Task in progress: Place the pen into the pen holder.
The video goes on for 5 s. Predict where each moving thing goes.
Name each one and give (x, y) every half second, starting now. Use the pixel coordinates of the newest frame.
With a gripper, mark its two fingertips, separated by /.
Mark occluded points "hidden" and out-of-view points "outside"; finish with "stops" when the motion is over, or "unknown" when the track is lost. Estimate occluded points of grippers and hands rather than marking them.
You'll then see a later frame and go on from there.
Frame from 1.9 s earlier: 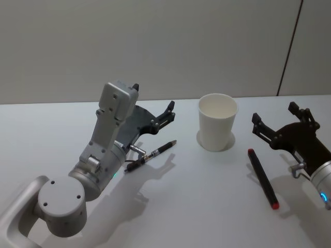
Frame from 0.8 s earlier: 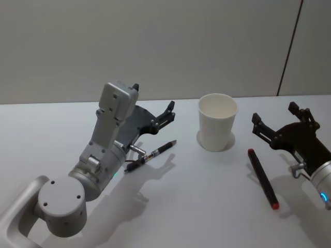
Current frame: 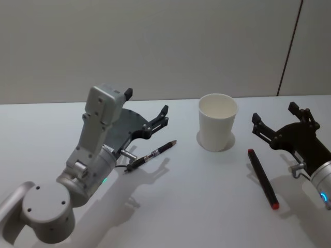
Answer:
robot's left gripper: (131, 92)/(164, 108) (124, 97)/(157, 115) (128, 103)/(158, 124) (135, 112)/(161, 134) (137, 122)/(160, 143) (136, 133)/(158, 153) (134, 140)/(156, 159) (132, 144)/(154, 163) (133, 147)/(154, 166) (135, 148)/(157, 168) (137, 150)/(158, 169)

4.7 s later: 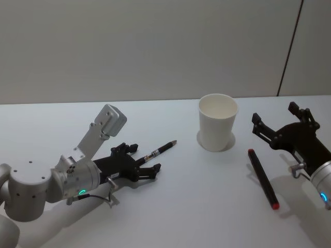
black ballpoint pen: (151, 156) (151, 156) (151, 156) (151, 156) (151, 156) (151, 157) (149, 152) (141, 140) (130, 127) (137, 120) (163, 122)
robot's left gripper: (136, 149)/(157, 168) (139, 151)/(157, 168) (141, 152)/(156, 166) (142, 153)/(155, 165) (142, 155)/(151, 162) (144, 157)/(147, 160) (144, 155)/(148, 158) (132, 141)/(136, 144) (120, 130)/(125, 133) (127, 123)/(131, 127) (155, 124)/(159, 129)

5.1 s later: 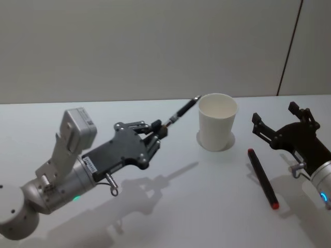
black ballpoint pen: (169, 122) (193, 129) (204, 132) (208, 135) (212, 138) stops
robot's left gripper: (160, 125)/(164, 130) (184, 132)/(187, 138) (194, 134)/(198, 140) (200, 136)/(204, 143) (202, 139)/(206, 145) stops
robot's right gripper: (254, 115)/(290, 104) (254, 115)/(290, 104) (254, 115)/(290, 104) (254, 115)/(290, 104) (251, 116)/(285, 104) (247, 123)/(278, 108) (257, 141)/(280, 124) (267, 148)/(279, 135) (263, 141)/(267, 134) (246, 135)/(251, 129) (231, 129)/(239, 124)

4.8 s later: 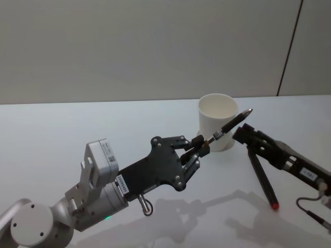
black ballpoint pen: (213, 139) (213, 139) (213, 139) (213, 139) (213, 139) (214, 139) (215, 138) (215, 138) (217, 136) (228, 122) (241, 100)
robot's left gripper: (203, 139)/(207, 146) (203, 139)/(207, 146) (203, 139)/(207, 146) (203, 139)/(207, 146) (203, 139)/(207, 146) (203, 139)/(207, 146) (202, 136)/(210, 148) (198, 127)/(217, 157) (195, 124)/(219, 162) stops
robot's right gripper: (237, 131)/(243, 126) (225, 125)/(234, 121) (221, 121)/(231, 117) (219, 118)/(230, 115) (222, 117)/(227, 115) (225, 117)/(226, 117) (225, 117)/(227, 117) (225, 117)/(227, 117) (225, 116)/(227, 115) (236, 104)/(239, 103) (247, 84)/(251, 82)

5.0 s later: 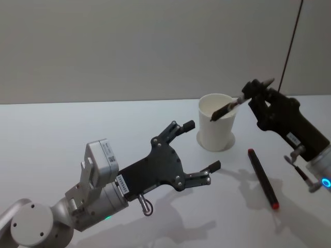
black ballpoint pen: (241, 100) (244, 83) (236, 79) (227, 83) (221, 90) (217, 100) (217, 117) (220, 123) stops
robot's left gripper: (195, 124)/(219, 162) (195, 124)/(219, 162) (195, 124)/(219, 162) (195, 124)/(219, 162) (195, 124)/(219, 162) (195, 124)/(219, 162) (195, 124)/(219, 162) (195, 124)/(219, 162) (195, 124)/(219, 162) (195, 124)/(219, 161) (185, 112)/(212, 144)
robot's right gripper: (247, 84)/(251, 82) (247, 69)/(252, 66) (235, 66)/(241, 63) (223, 71)/(228, 68) (217, 78)/(222, 75) (212, 84)/(217, 82) (204, 88)/(218, 80) (197, 92)/(224, 77) (203, 86)/(234, 70) (214, 81)/(246, 66) (230, 94)/(263, 81)

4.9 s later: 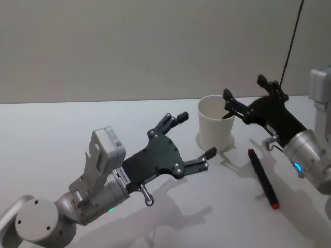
robot's left gripper: (188, 115)/(214, 149) (173, 102)/(202, 128) (154, 92)/(186, 113) (138, 87)/(171, 104) stops
robot's right gripper: (226, 91)/(258, 77) (247, 108)/(281, 96) (255, 115)/(290, 104) (254, 115)/(290, 104) (254, 115)/(289, 104) (261, 117)/(296, 107) (270, 121)/(306, 112) (272, 128)/(309, 121) (272, 145)/(309, 137) (267, 161)/(303, 152) (261, 168)/(296, 160)

